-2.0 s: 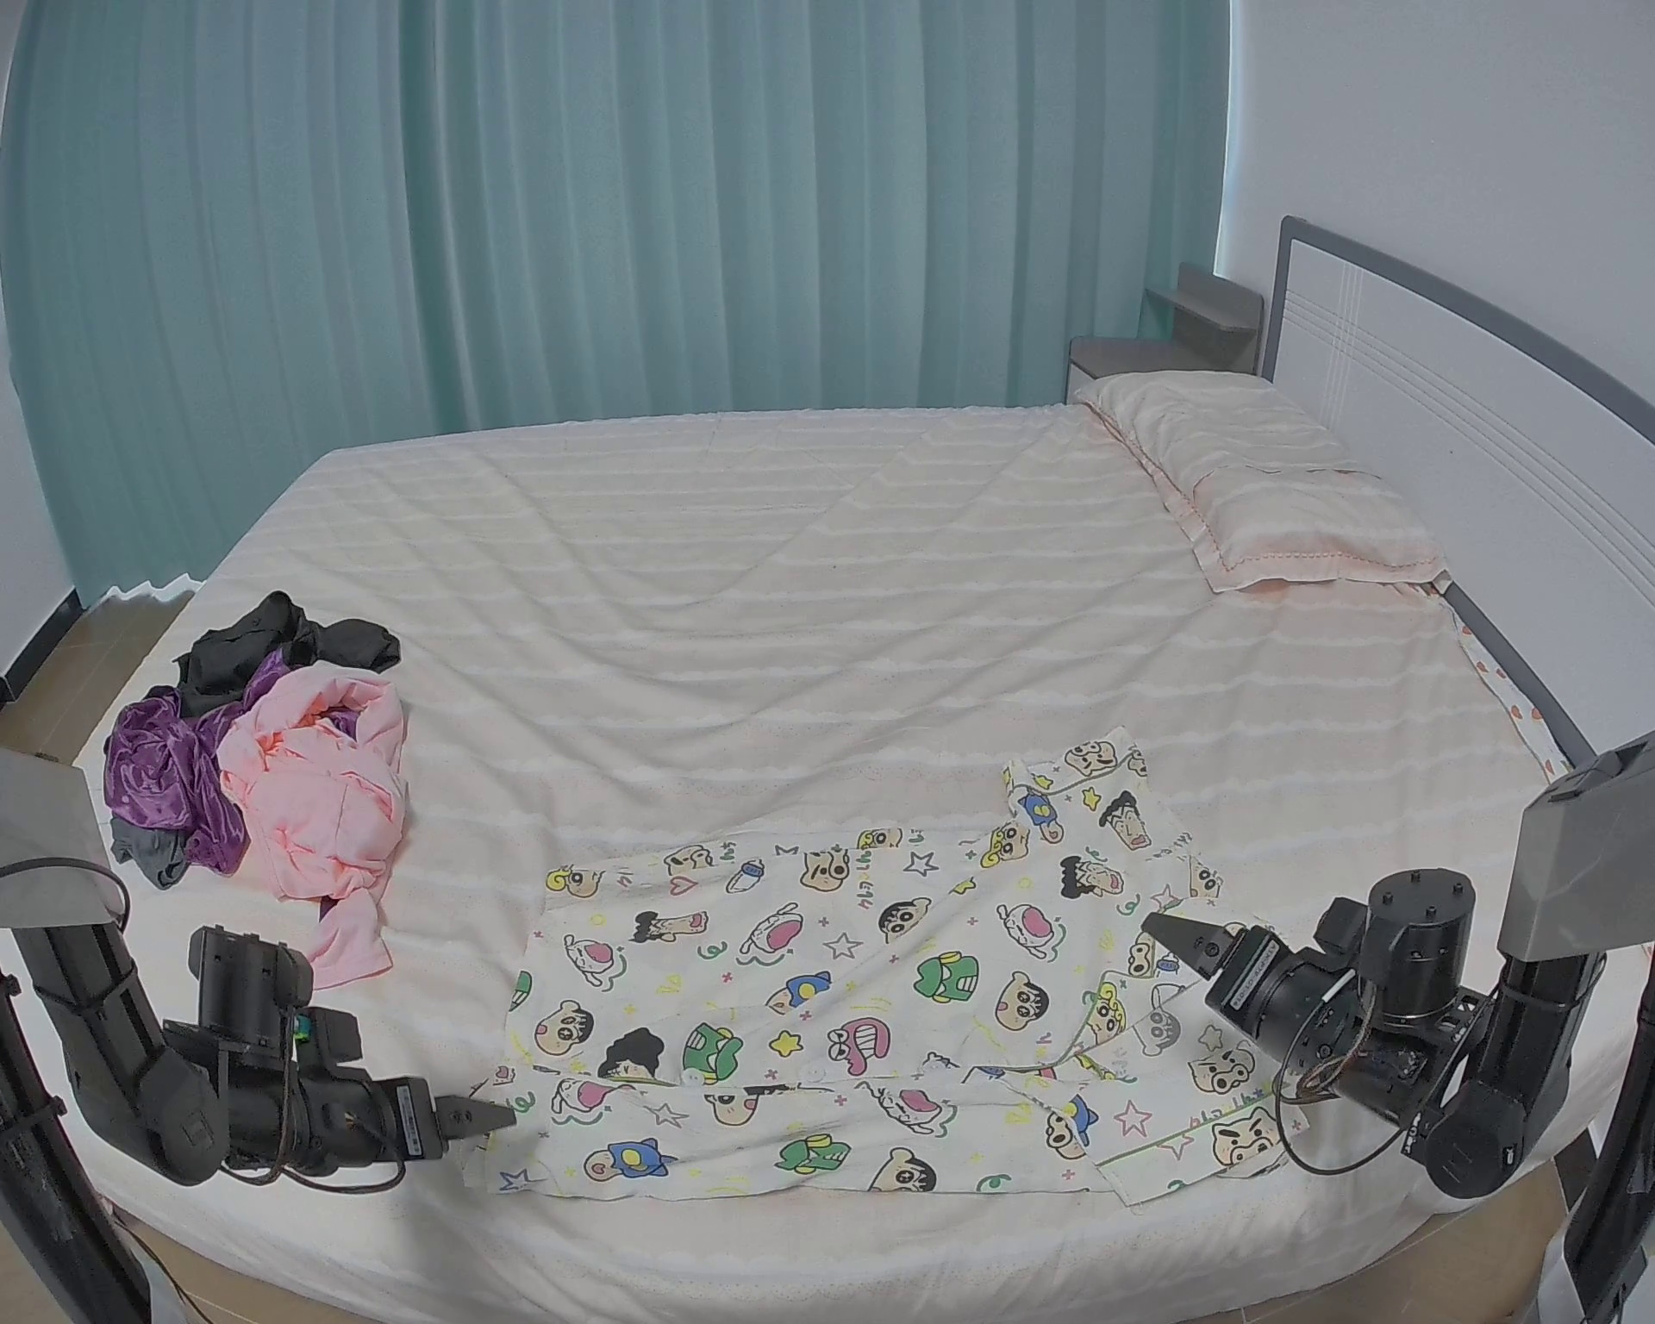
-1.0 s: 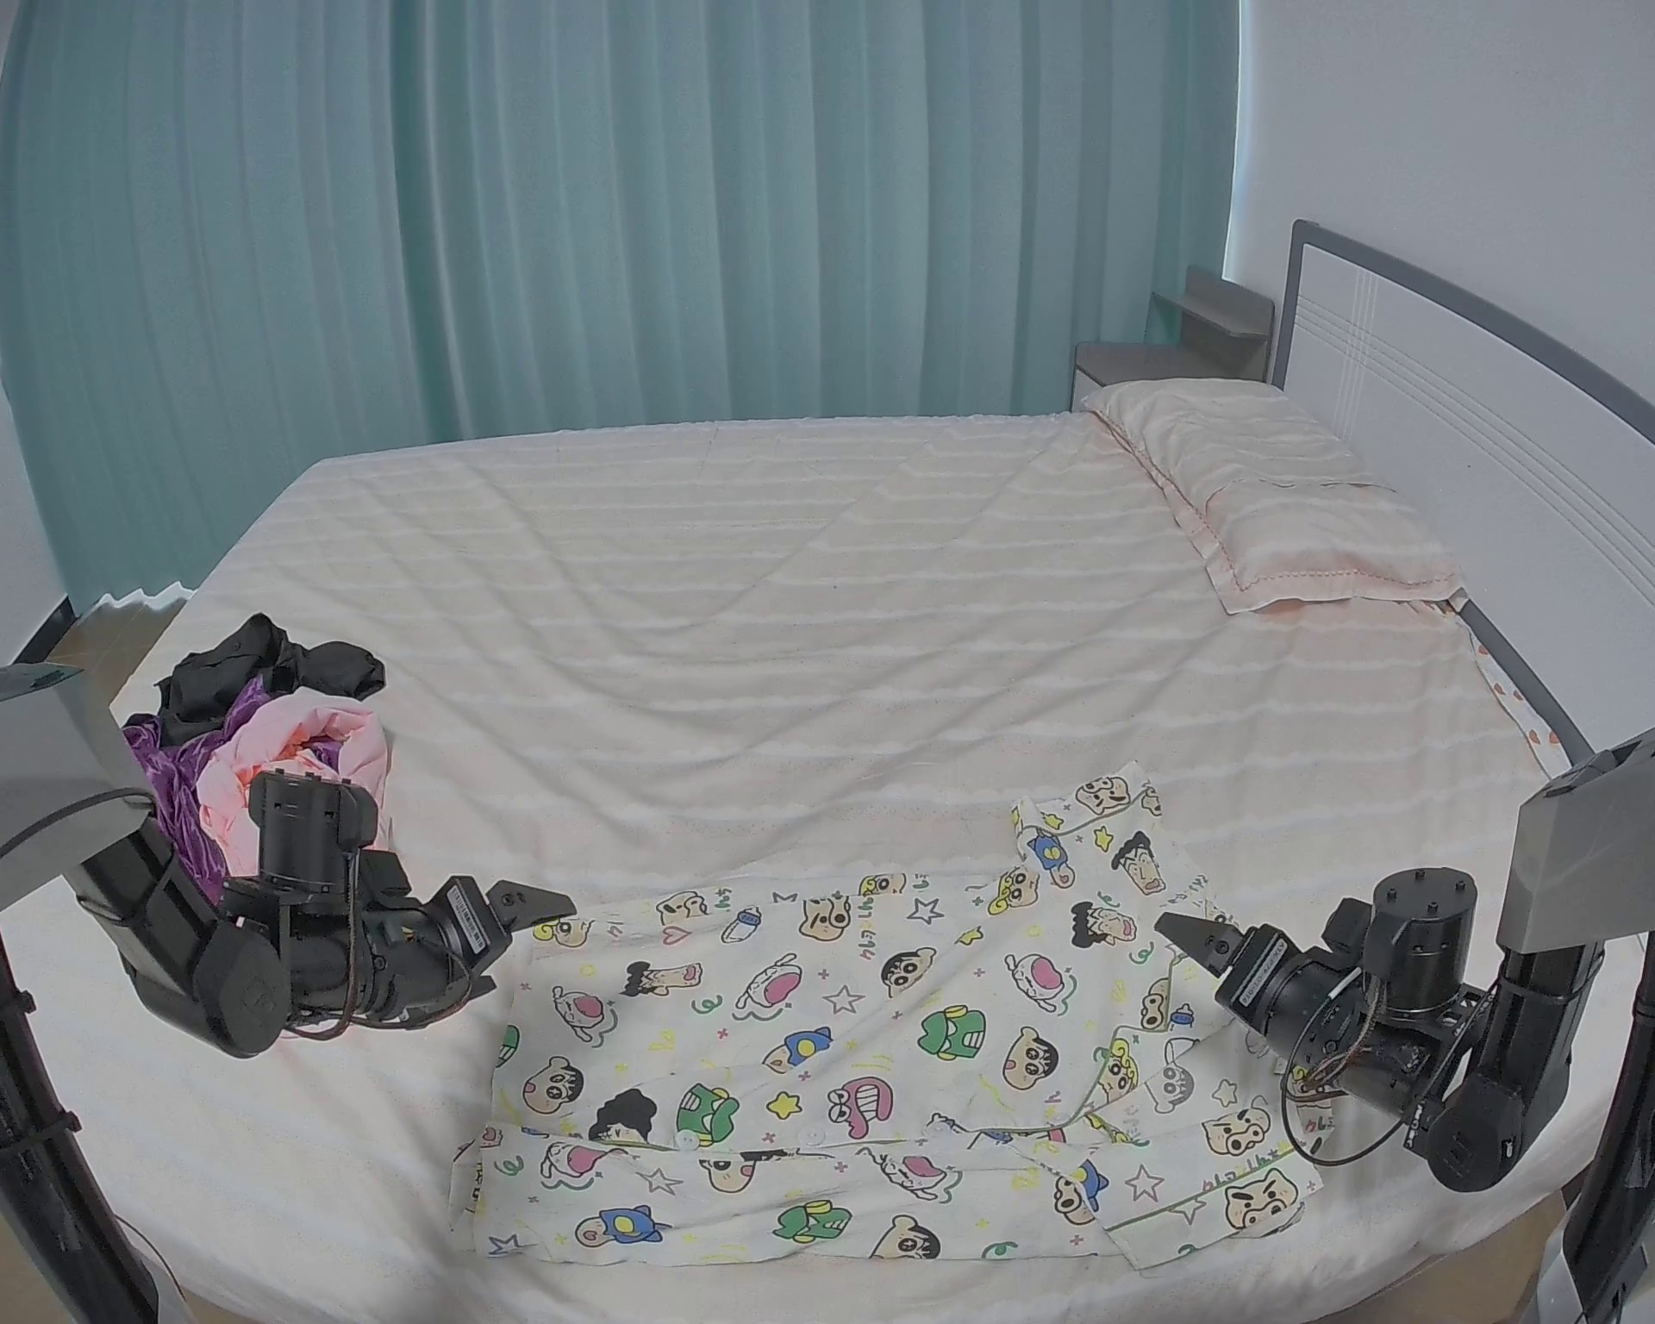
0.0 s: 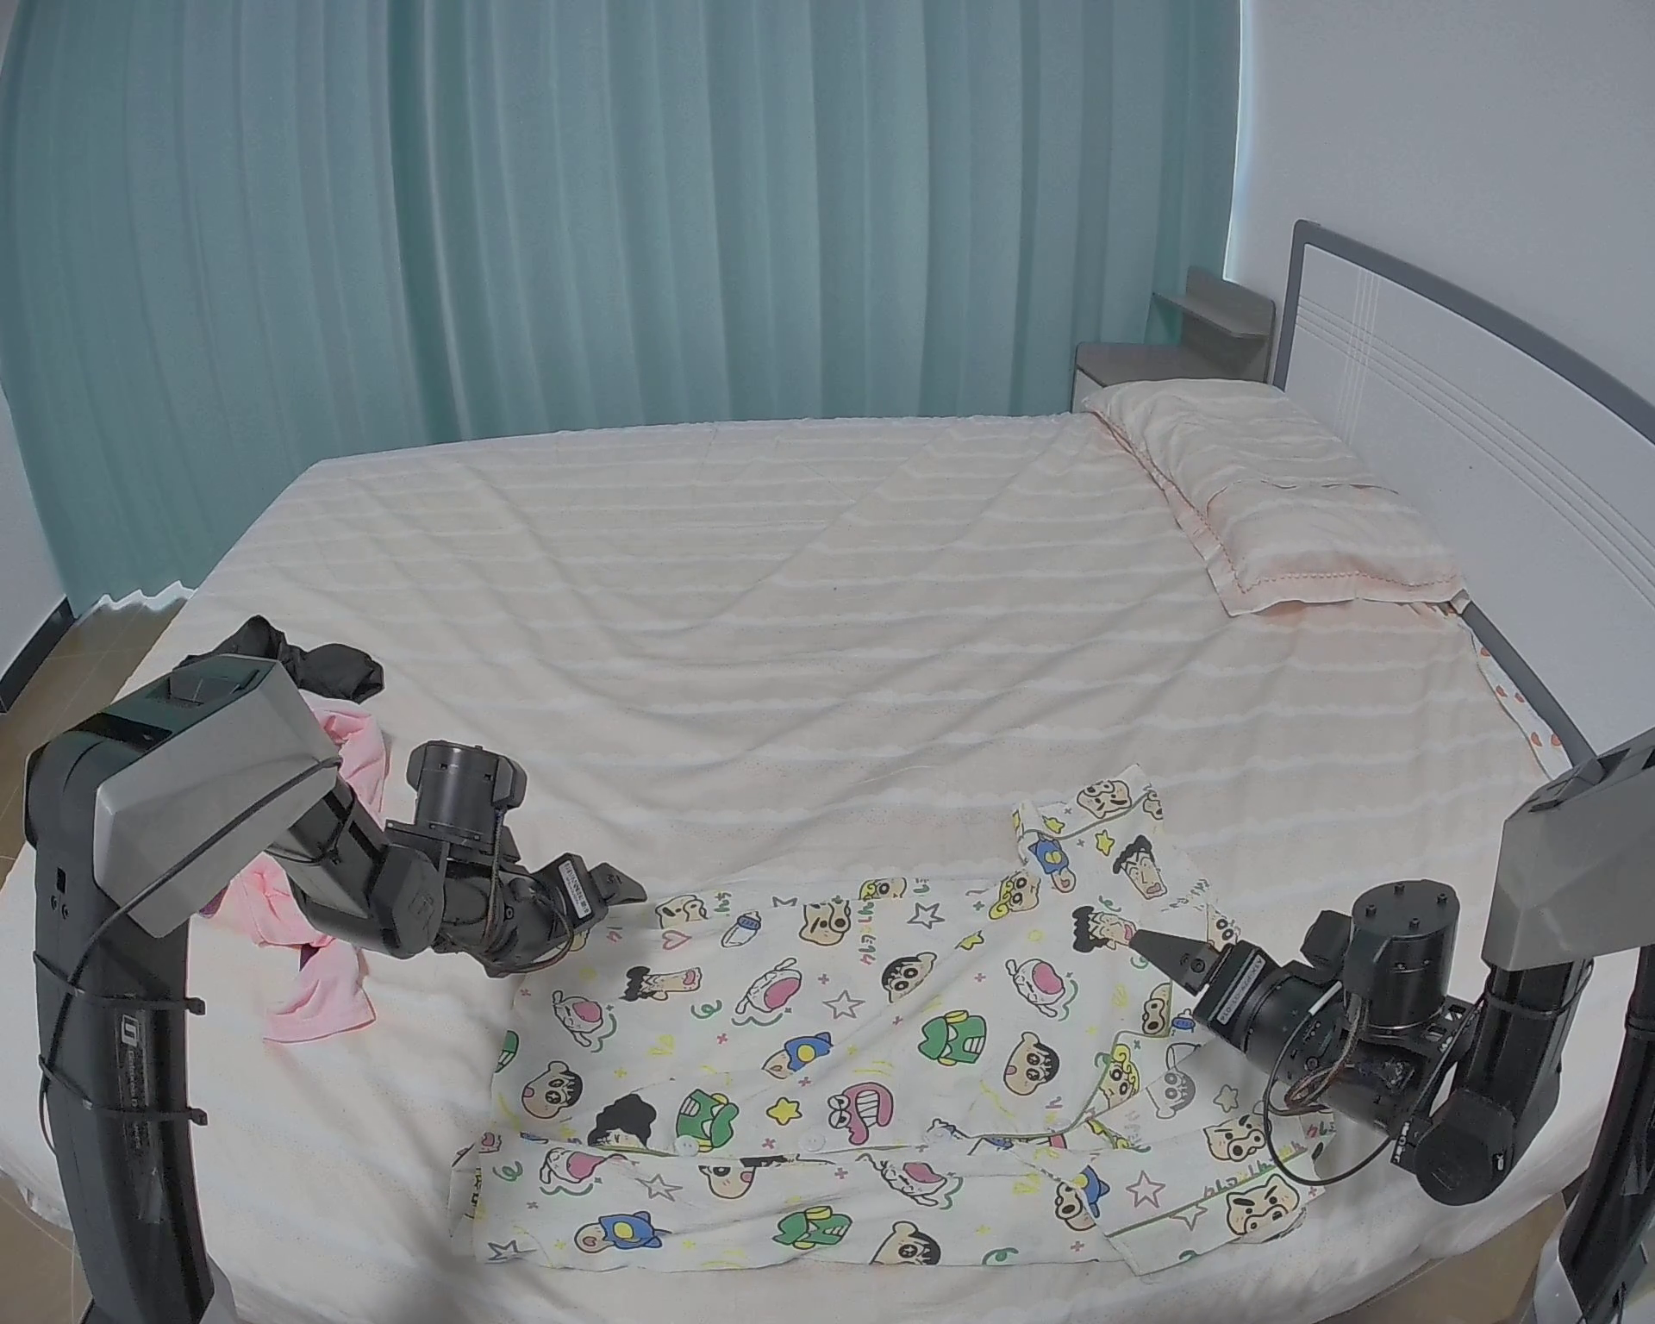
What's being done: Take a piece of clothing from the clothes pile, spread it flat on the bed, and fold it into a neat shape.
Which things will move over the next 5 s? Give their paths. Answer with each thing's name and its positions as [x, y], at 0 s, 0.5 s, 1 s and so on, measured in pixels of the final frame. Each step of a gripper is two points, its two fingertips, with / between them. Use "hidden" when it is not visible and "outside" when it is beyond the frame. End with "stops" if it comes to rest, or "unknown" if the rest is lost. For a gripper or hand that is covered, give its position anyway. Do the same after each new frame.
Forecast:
robot's left gripper: [554, 952]/[642, 901] [575, 909]/[580, 906] [563, 857]/[567, 854] [559, 850]/[563, 847] [561, 860]/[565, 858] [561, 869]/[565, 866] [554, 862]/[558, 859] [547, 827]/[551, 824] [548, 832]/[552, 830] [542, 831]/[546, 828] [519, 880]/[524, 877]
robot's right gripper: [1140, 938]/[1210, 995] [1142, 936]/[1213, 994] [1169, 863]/[1239, 918] [1171, 817]/[1241, 865] [1126, 818]/[1192, 848] [1085, 833]/[1146, 856] [1132, 811]/[1135, 812] [1156, 787]/[1159, 789] [1161, 789]/[1163, 790] [1188, 802]/[1190, 803] [1219, 861]/[1220, 861]

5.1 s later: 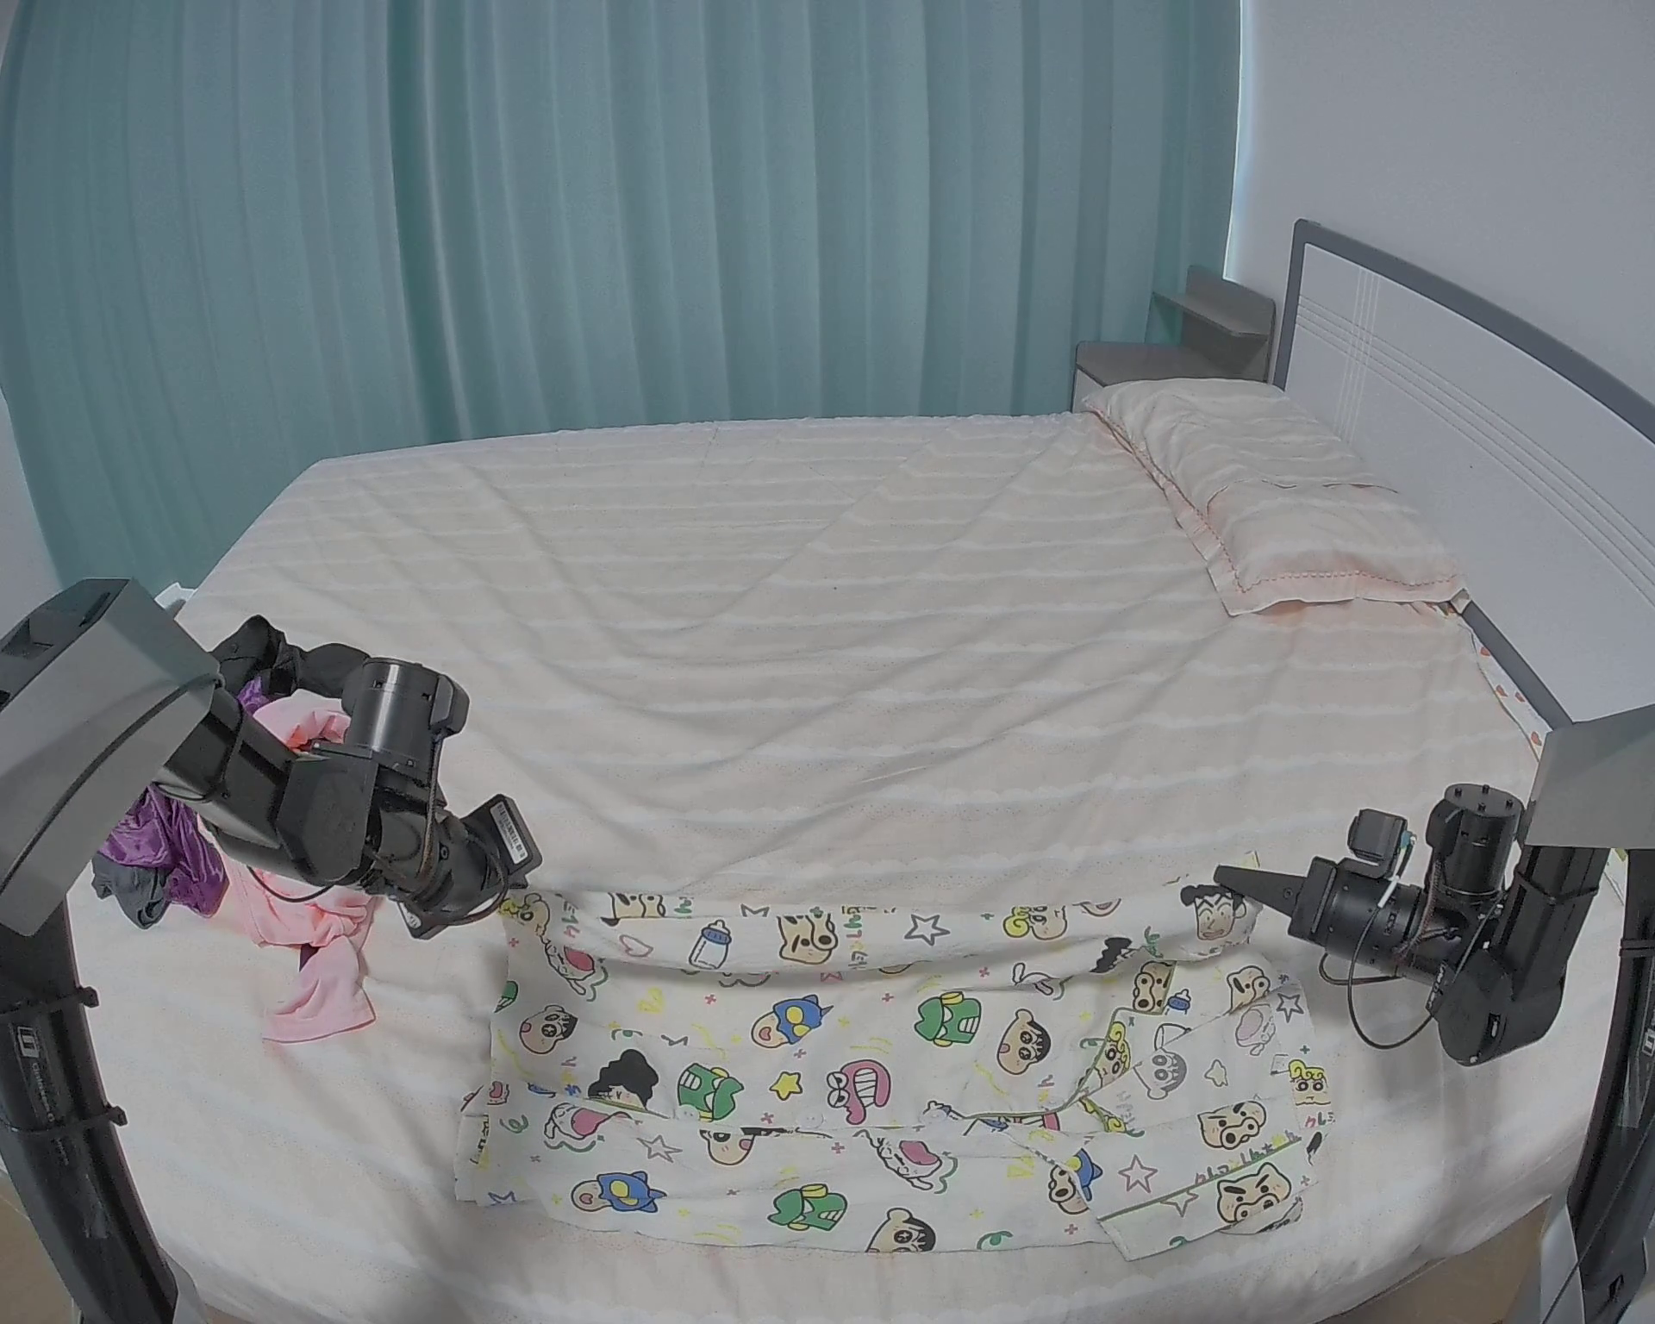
white cartoon-print shirt: [895, 1068] [897, 1096] stops
robot's left gripper: [514, 898]/[518, 895] [501, 1008]/[505, 1006] [514, 1090]/[520, 1088] [463, 1125]/[571, 1095] [445, 1088]/[527, 1014] [440, 1055]/[502, 962] [433, 1045]/[499, 955] [494, 1083]/[580, 1010] [484, 1091]/[576, 1024] [486, 1099]/[581, 1039] [497, 1098]/[578, 1047]
robot's right gripper: [1224, 880]/[1226, 881] [1237, 1008]/[1239, 1008] [1237, 1099]/[1242, 1097] [1259, 1073]/[1306, 1059] [1227, 999]/[1275, 996] [1117, 1008]/[1175, 1029] [1140, 999]/[1195, 1030] [1171, 1033]/[1228, 1068] stops

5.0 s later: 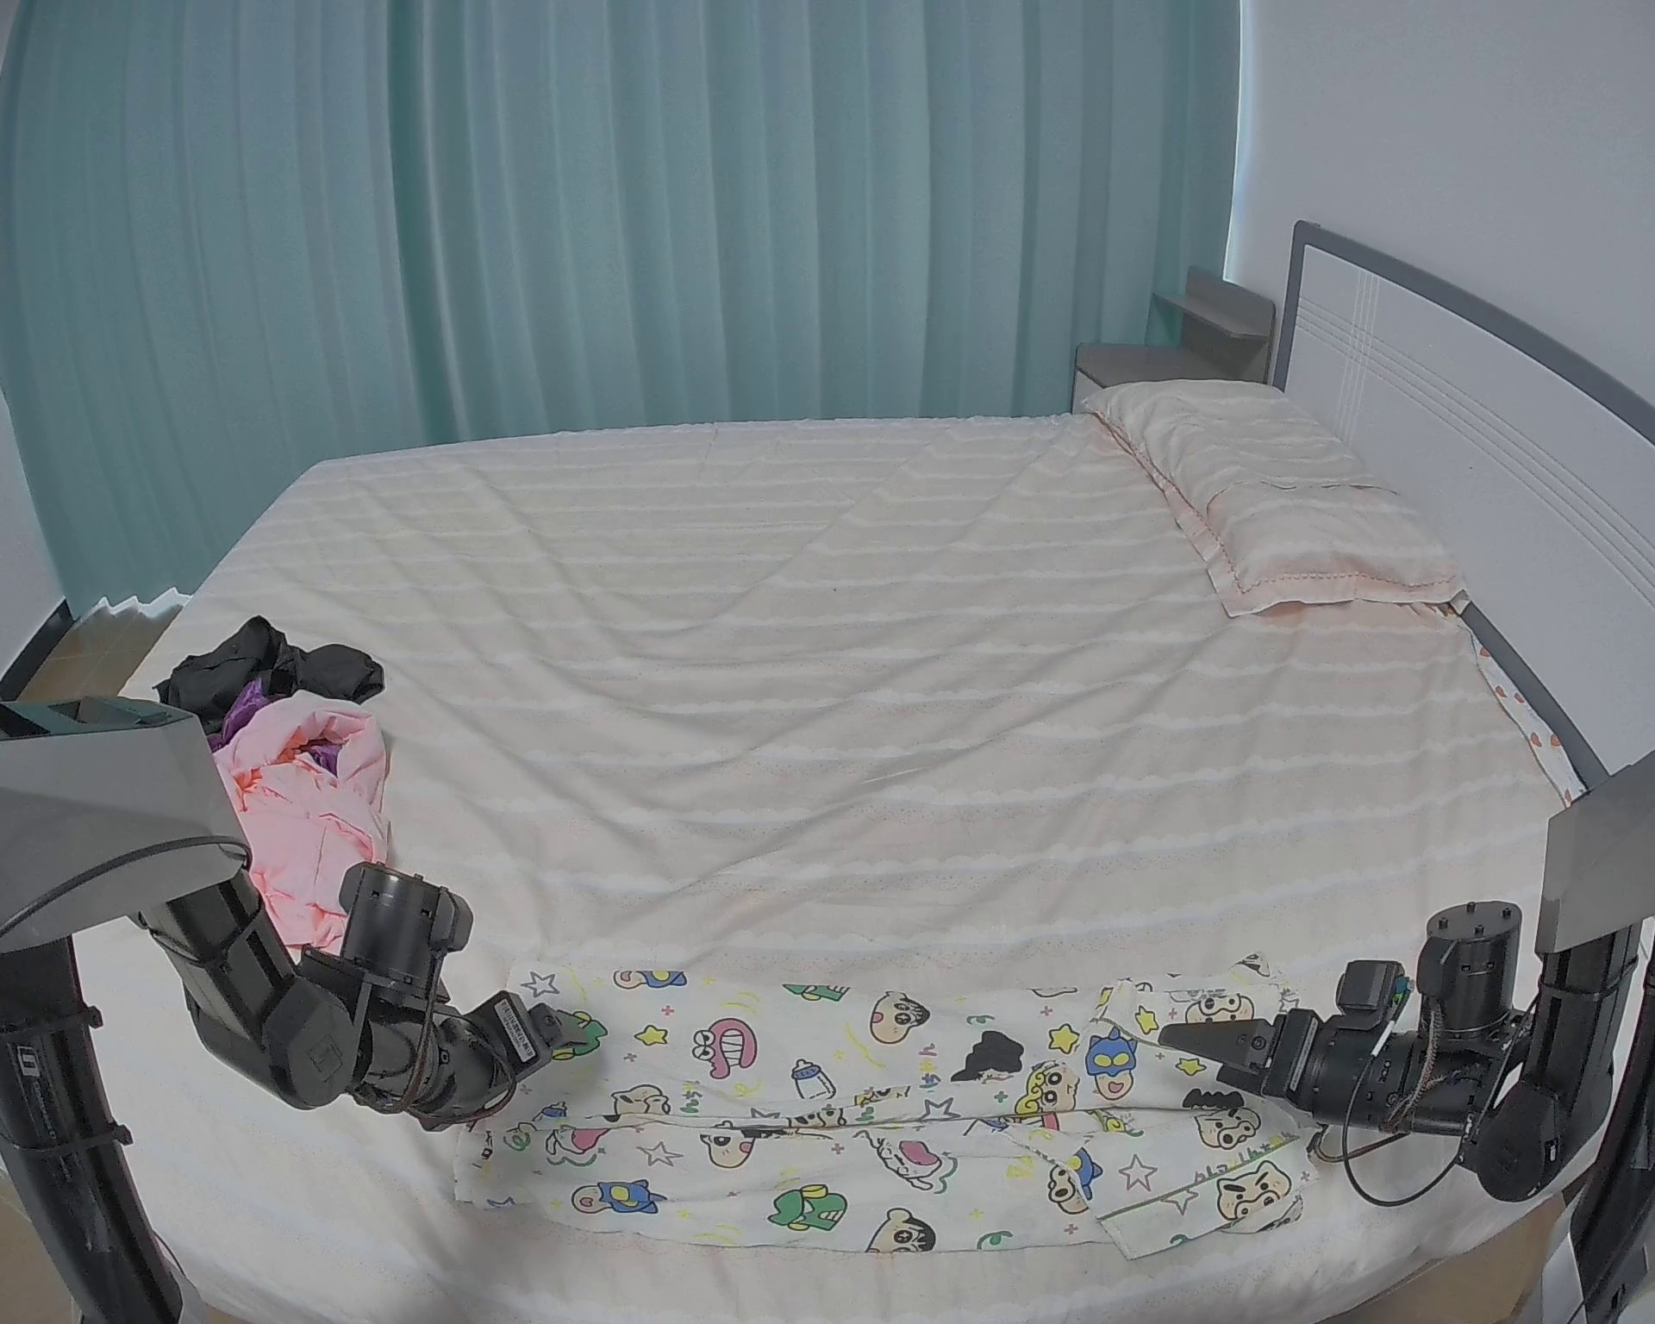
robot's left gripper: [497, 1098]/[578, 1047] [524, 1069]/[528, 1066] [516, 1045]/[532, 1033] [483, 1088]/[575, 1022] [518, 1063]/[536, 1051] [521, 1014]/[525, 1011] [526, 914]/[530, 912] [506, 980]/[511, 979] [455, 1071]/[556, 1063] [462, 1077]/[571, 1068] [491, 1090]/[582, 1089]

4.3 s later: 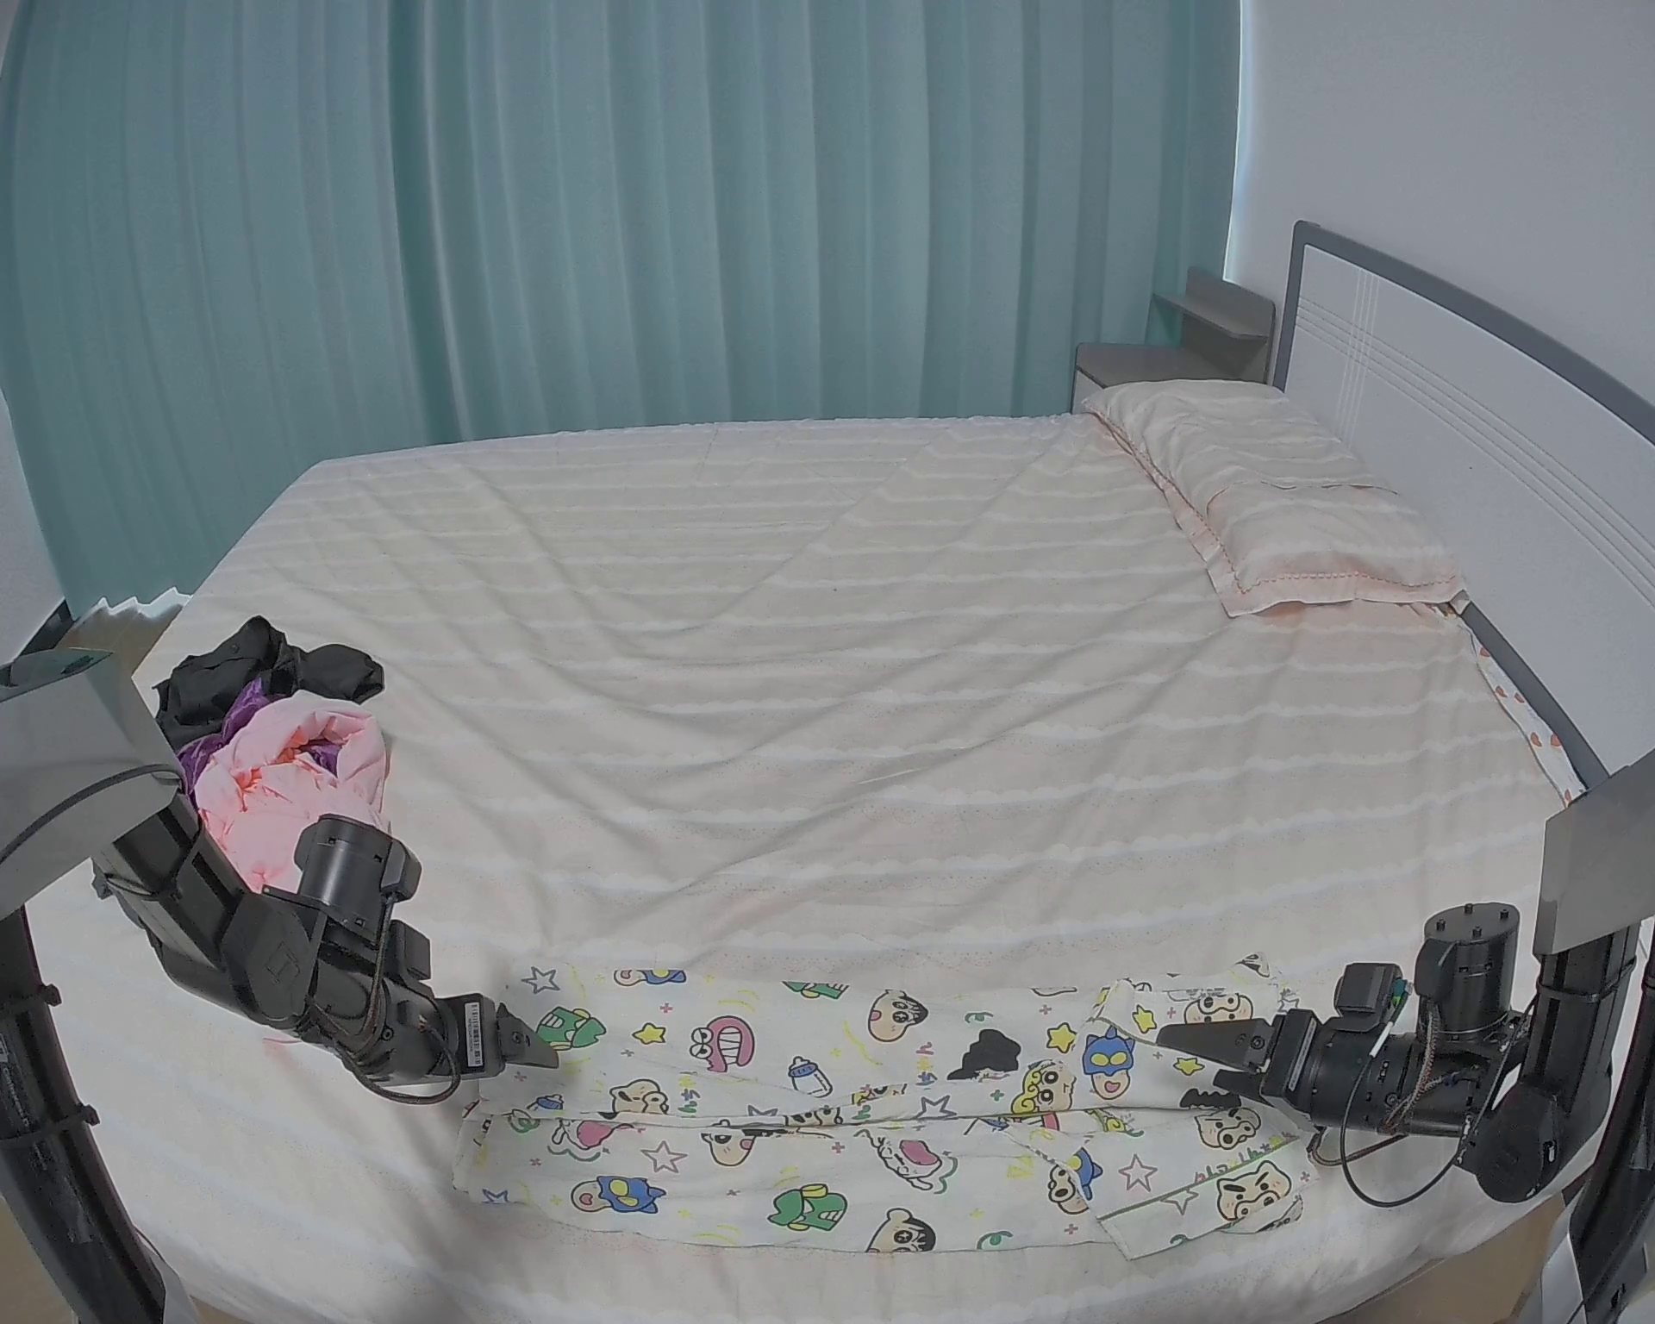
white cartoon-print shirt: [895, 1107] [885, 1108] [876, 1108] [866, 1109] [726, 1103] [570, 1086] [593, 1089] [675, 1103] [699, 1109] [701, 1105] [701, 1083]
robot's left gripper: [446, 1079]/[554, 1068] [479, 1089]/[590, 1085] [527, 1100]/[536, 1100] [469, 1062]/[478, 1061] [319, 1016]/[326, 1014] [145, 922]/[151, 919] [314, 906]/[323, 903] [635, 983]/[647, 980] [753, 1041]/[836, 1017] [673, 1083]/[826, 1032] [597, 1110]/[738, 1034]

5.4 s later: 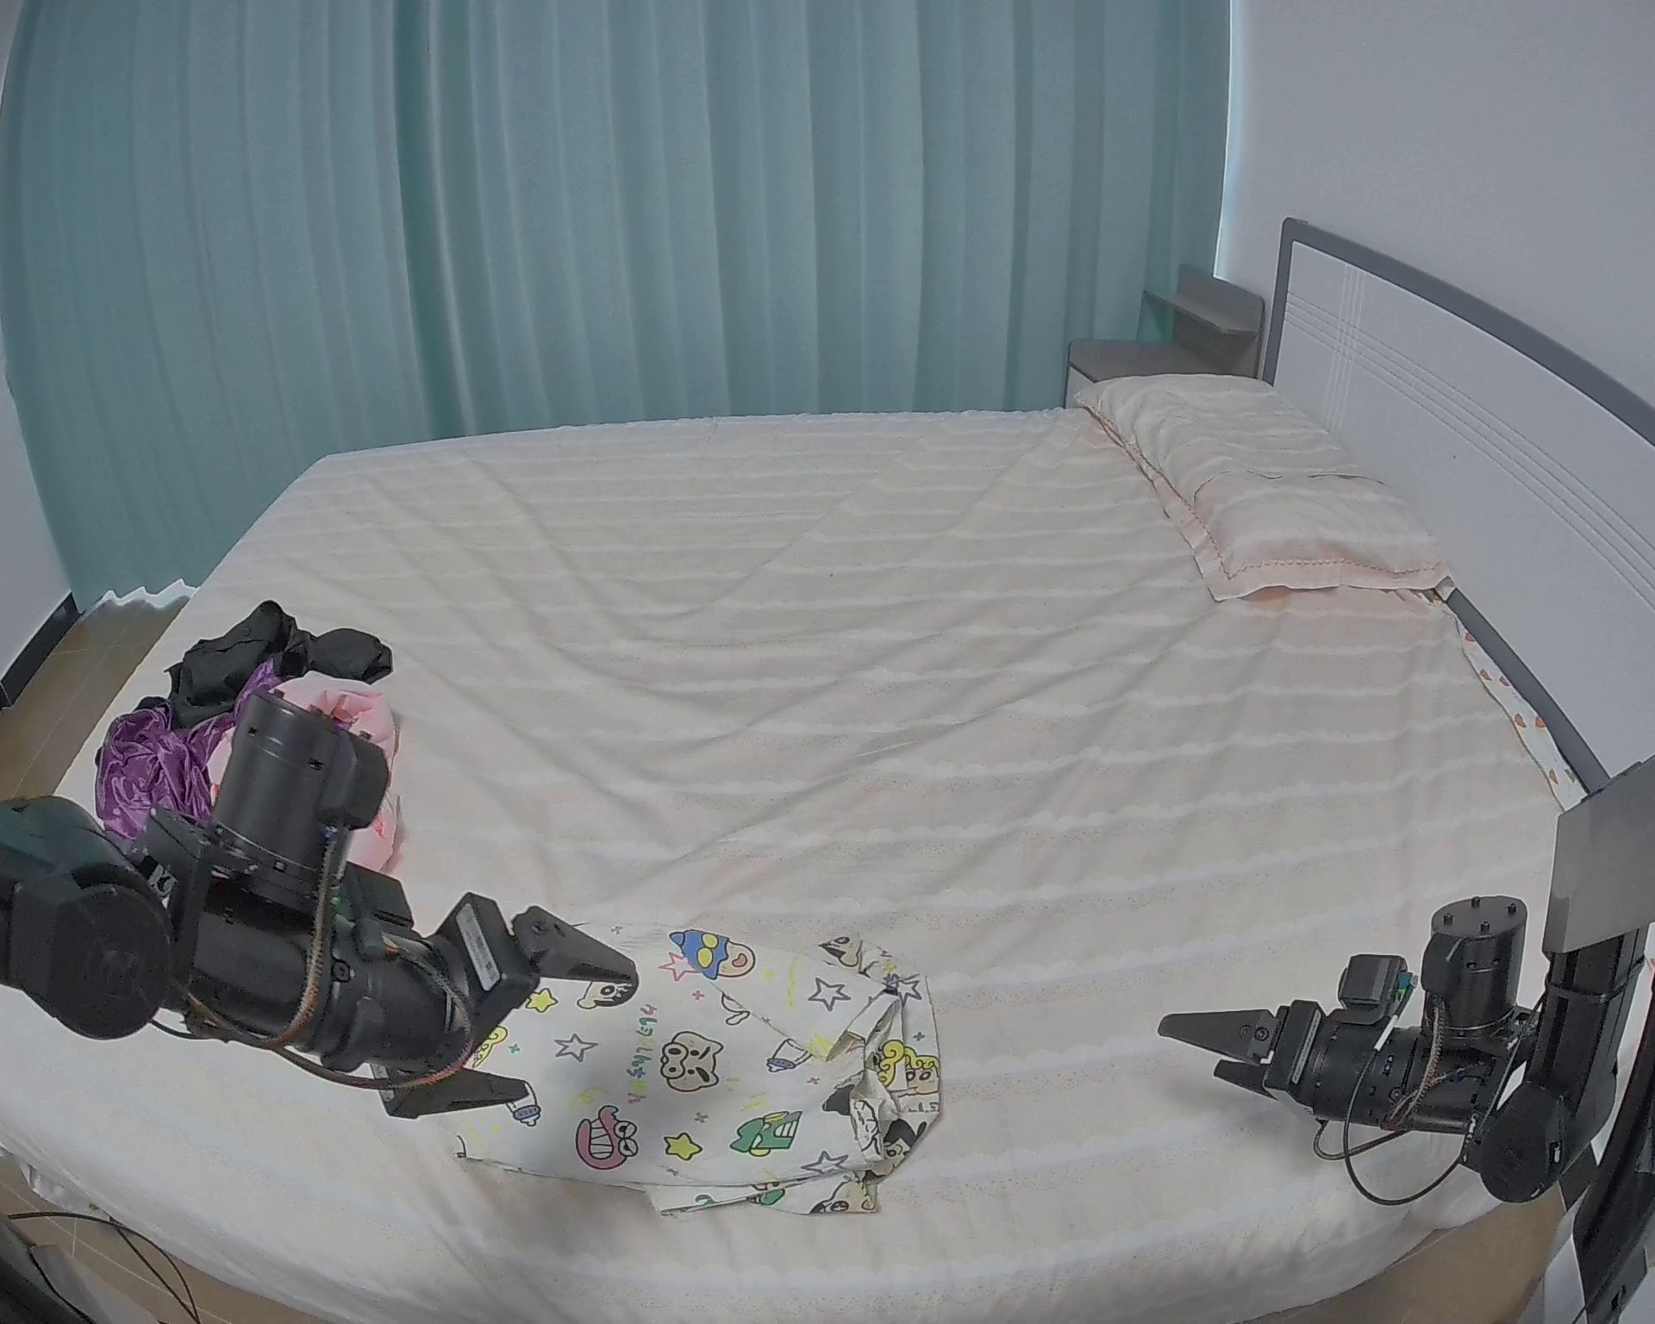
white cartoon-print shirt: [701, 1065] [773, 1068] [807, 1072] [840, 1077] [874, 1081] stops
robot's left gripper: [515, 1088]/[616, 978] [463, 1040]/[544, 918] [457, 1032]/[534, 909] [464, 1035]/[539, 915] [468, 1045]/[544, 927] [471, 1045]/[547, 928] [483, 1053]/[559, 939] [502, 1075]/[583, 966] [506, 1083]/[587, 976] [507, 1086]/[589, 980] [515, 1099]/[603, 1000]
robot's right gripper: [1164, 1023]/[1218, 1066] [1108, 1028]/[1171, 1061] [1000, 942]/[1068, 984] [876, 1016]/[972, 1048] [875, 1012]/[985, 1034] [939, 858]/[1039, 897] [1003, 915]/[1097, 955] [978, 1061]/[1078, 1080] [978, 1107]/[1081, 1118] [1064, 1156]/[1070, 1156] [1035, 1159]/[1135, 1158]

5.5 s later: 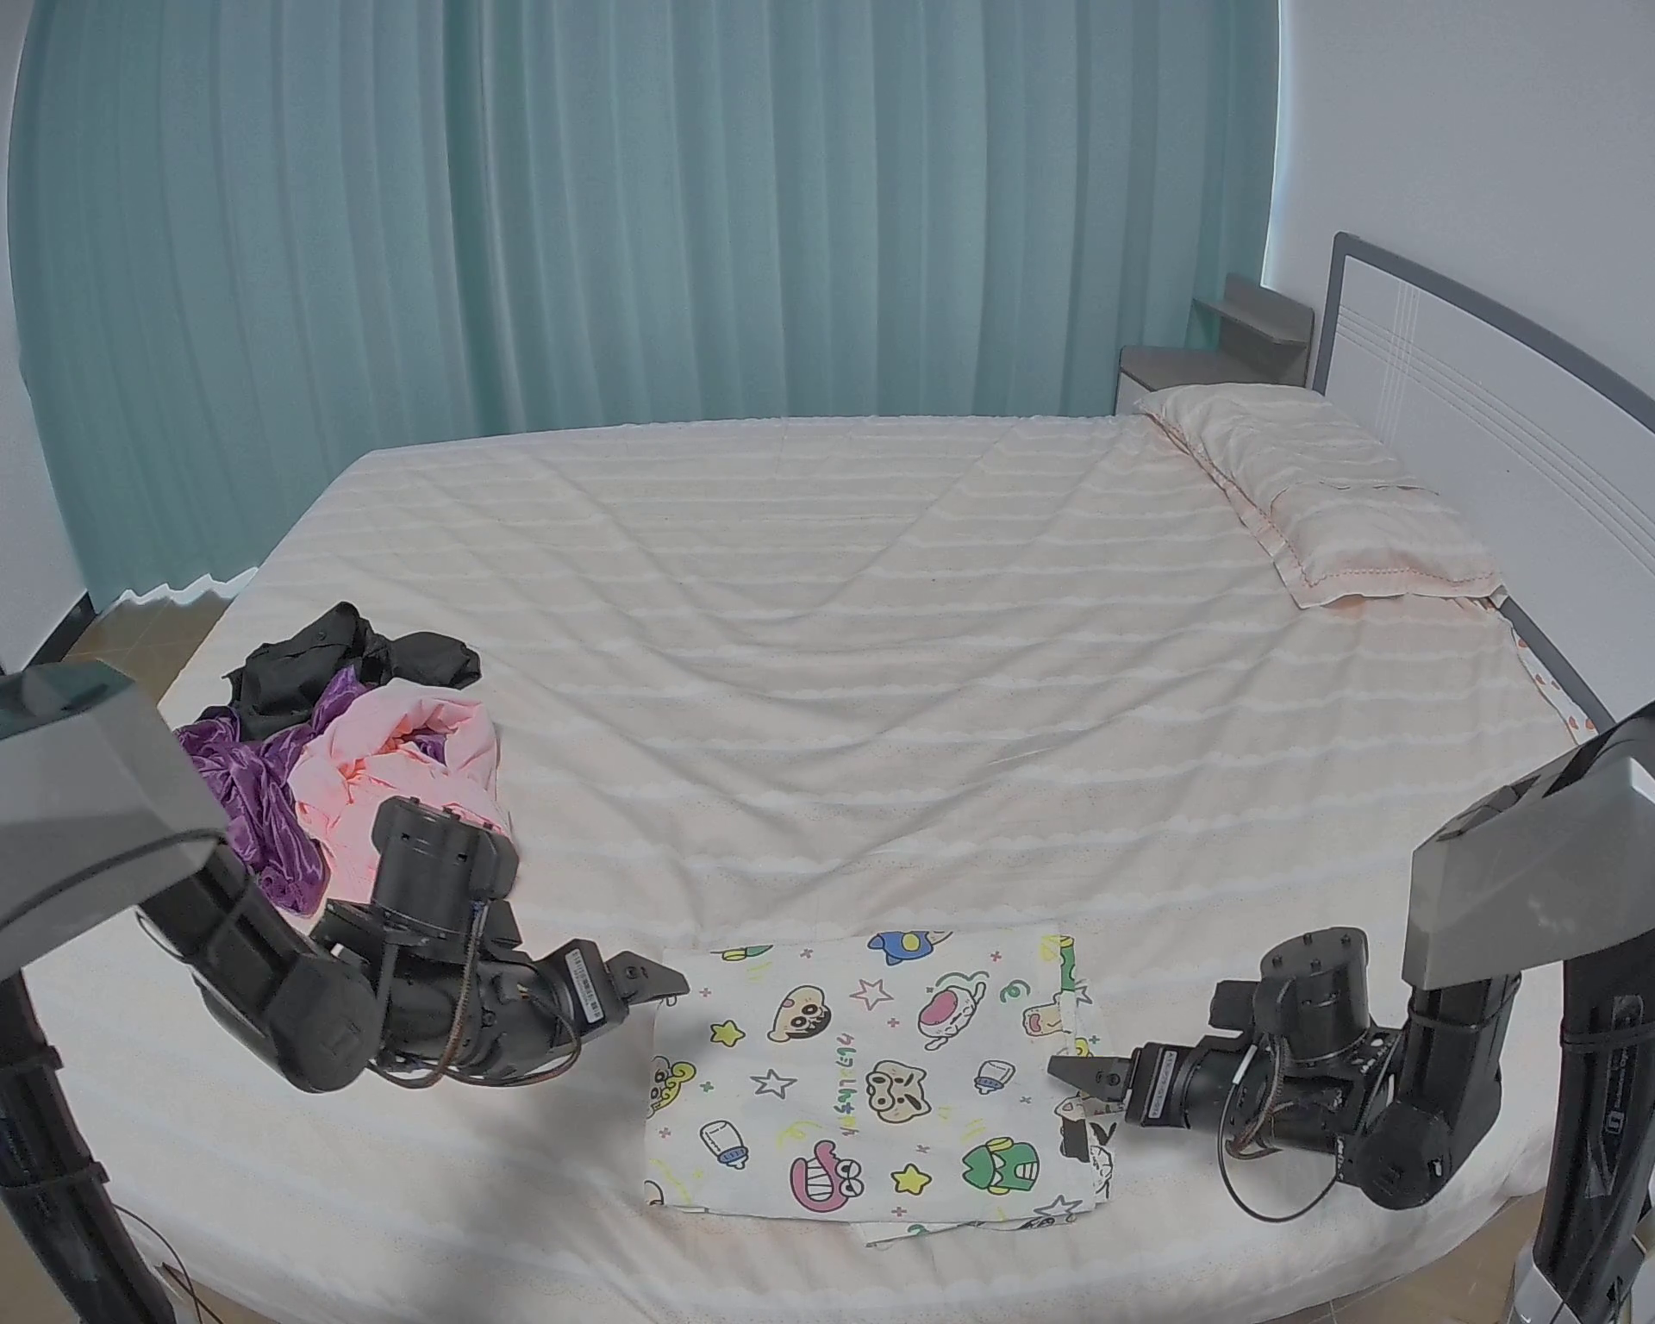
white cartoon-print shirt: [879, 1081] [879, 1082] [879, 1083] [879, 1081] [879, 1066] [879, 1052] [880, 1045] [888, 1040] [904, 1036] [906, 1050] [902, 1062]
robot's left gripper: [584, 1045]/[688, 993] [627, 1061]/[738, 1044] [680, 1073]/[780, 1061] [722, 1056]/[735, 1054] [719, 1037]/[732, 1034] [719, 1018]/[732, 1014] [726, 1005]/[739, 1000] [742, 1000]/[755, 996] [751, 999]/[764, 994] [736, 1013]/[752, 1008] [660, 1055]/[769, 1020]
robot's right gripper: [1055, 1054]/[1148, 1064] [1019, 1040]/[1106, 1049] [982, 1051]/[1048, 1054] [1020, 1035]/[1026, 1035] [1029, 1022]/[1035, 1023] [1028, 1006]/[1034, 1008] [1032, 998]/[1037, 1000] [1055, 982]/[1060, 983] [1066, 976]/[1071, 978] [1064, 979]/[1069, 981] [1041, 1030]/[1122, 1040]

